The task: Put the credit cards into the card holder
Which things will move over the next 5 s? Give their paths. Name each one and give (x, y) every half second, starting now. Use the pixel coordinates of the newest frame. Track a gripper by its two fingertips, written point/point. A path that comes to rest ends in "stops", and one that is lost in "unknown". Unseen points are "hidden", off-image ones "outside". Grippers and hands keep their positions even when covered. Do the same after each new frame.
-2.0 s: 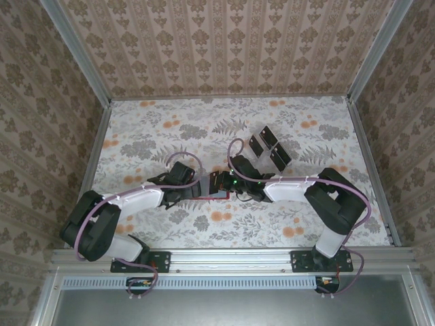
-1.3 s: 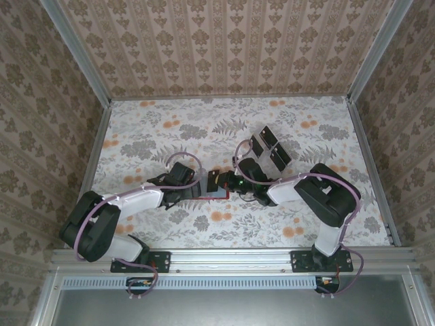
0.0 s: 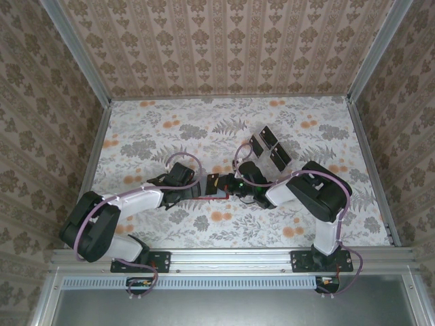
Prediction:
black credit card: (212, 184) (212, 185) (211, 186) (207, 185) (206, 186) (206, 186) (205, 186) (202, 187) (199, 187) stops
robot's left gripper: (171, 192)/(194, 189) (171, 192)/(194, 189) (171, 192)/(194, 189) (171, 192)/(194, 189) (165, 193)/(188, 189) (158, 192)/(181, 186) (159, 195)/(182, 190) (159, 195)/(182, 190) (159, 195)/(182, 191) (159, 194)/(182, 190) (156, 191)/(179, 186)
robot's right gripper: (216, 183)/(216, 183) (216, 185)/(216, 185) (215, 186)/(215, 186) (210, 184)/(211, 184) (206, 183)/(212, 185) (211, 179)/(216, 179) (216, 184)/(217, 184) (211, 184)/(212, 184) (203, 185)/(205, 185) (203, 186)/(205, 186) (209, 188)/(210, 188)

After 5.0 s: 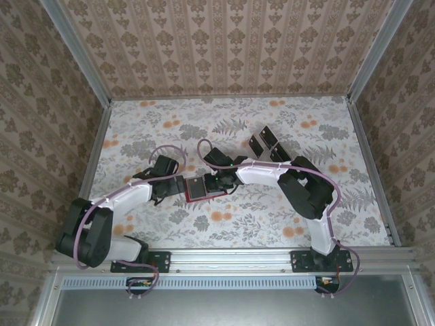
red card holder: (205, 187) (205, 188) (205, 188) (205, 187) (206, 187) (209, 187) (208, 187) (208, 187) (212, 186) (219, 185) (222, 184)
robot's left gripper: (156, 191)/(178, 186) (156, 192)/(179, 186) (160, 185)/(182, 178) (159, 186)/(181, 179) (164, 185)/(185, 178) (178, 184)/(197, 178) (182, 182)/(201, 175) (192, 182)/(210, 177) (200, 178)/(217, 173) (212, 181)/(229, 177) (215, 183)/(232, 178)
robot's right gripper: (209, 188)/(210, 188) (205, 189)/(207, 189) (209, 181)/(222, 178) (215, 184)/(225, 179) (226, 181)/(227, 181) (227, 182)/(228, 182) (226, 182)/(226, 182) (225, 182)/(226, 182) (227, 182)/(228, 182) (230, 181)/(230, 181) (233, 181)/(235, 182)

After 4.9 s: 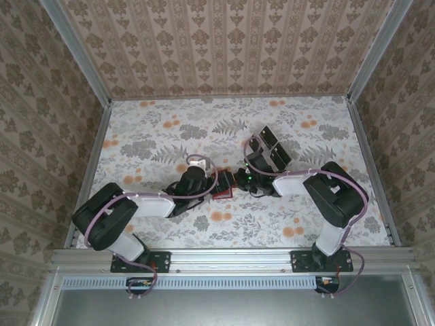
robot's left gripper: (215, 181)/(232, 177) (215, 182)/(232, 177) (210, 175)/(227, 171) (181, 177)/(201, 172) (175, 191)/(198, 189) (189, 187)/(211, 189) (196, 188)/(218, 191) stops
robot's right gripper: (233, 181)/(233, 181) (238, 174)/(246, 178) (238, 169)/(238, 170) (220, 173)/(221, 173) (224, 179)/(224, 179) (224, 179)/(224, 179) (224, 179)/(225, 179) (223, 173)/(229, 175) (227, 175)/(237, 175) (225, 178)/(235, 178) (231, 178)/(235, 177)

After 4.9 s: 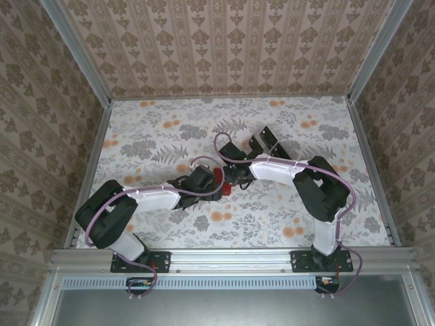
robot's right gripper: (230, 178)/(235, 178) (231, 176)/(235, 176) (233, 176)/(234, 176) (230, 174)/(230, 174) (227, 177)/(227, 177) (225, 178)/(225, 178) stops

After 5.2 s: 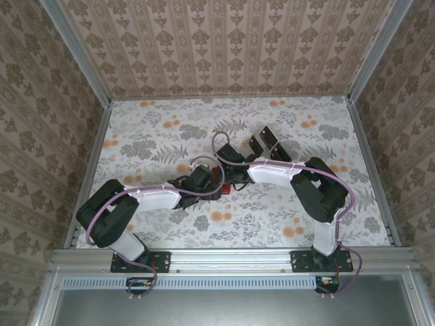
red card holder: (220, 181) (220, 181) (216, 182) (212, 183) hidden hidden hidden (216, 188) (227, 188) stops
robot's left gripper: (194, 187)/(216, 188) (194, 187)/(216, 188) (192, 187)/(214, 188) (179, 184)/(200, 180) (170, 193)/(191, 186) (168, 195)/(188, 187) (168, 194)/(187, 186) (172, 187)/(192, 181) (176, 189)/(196, 185) (192, 178)/(212, 176) (196, 177)/(216, 176)
robot's right gripper: (223, 177)/(224, 177) (223, 178)/(223, 178) (220, 178)/(221, 178) (214, 180)/(215, 180) (213, 180)/(214, 180) (214, 182)/(214, 182) (214, 182)/(214, 182) (220, 186)/(220, 186) (237, 181)/(238, 181) (237, 179)/(237, 179) (233, 181)/(234, 181)

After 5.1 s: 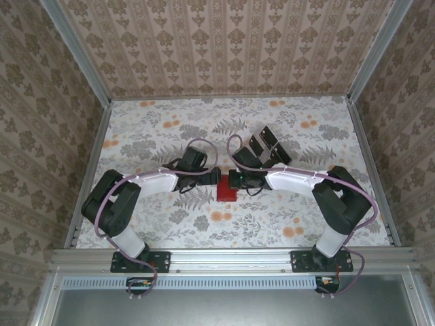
red card holder: (227, 188) (226, 188) (225, 188) (223, 188) (222, 188) (221, 188) (221, 188) (220, 187) (220, 187) (216, 191) (213, 194)
robot's right gripper: (231, 182)/(232, 182) (229, 184)/(230, 184) (227, 184)/(228, 184) (226, 185)/(227, 185) (224, 185)/(225, 185) (223, 185)/(224, 185) (223, 184)/(224, 184) (223, 183)/(223, 183) (222, 183)/(223, 183) (219, 186)/(219, 185) (213, 181)/(222, 180)

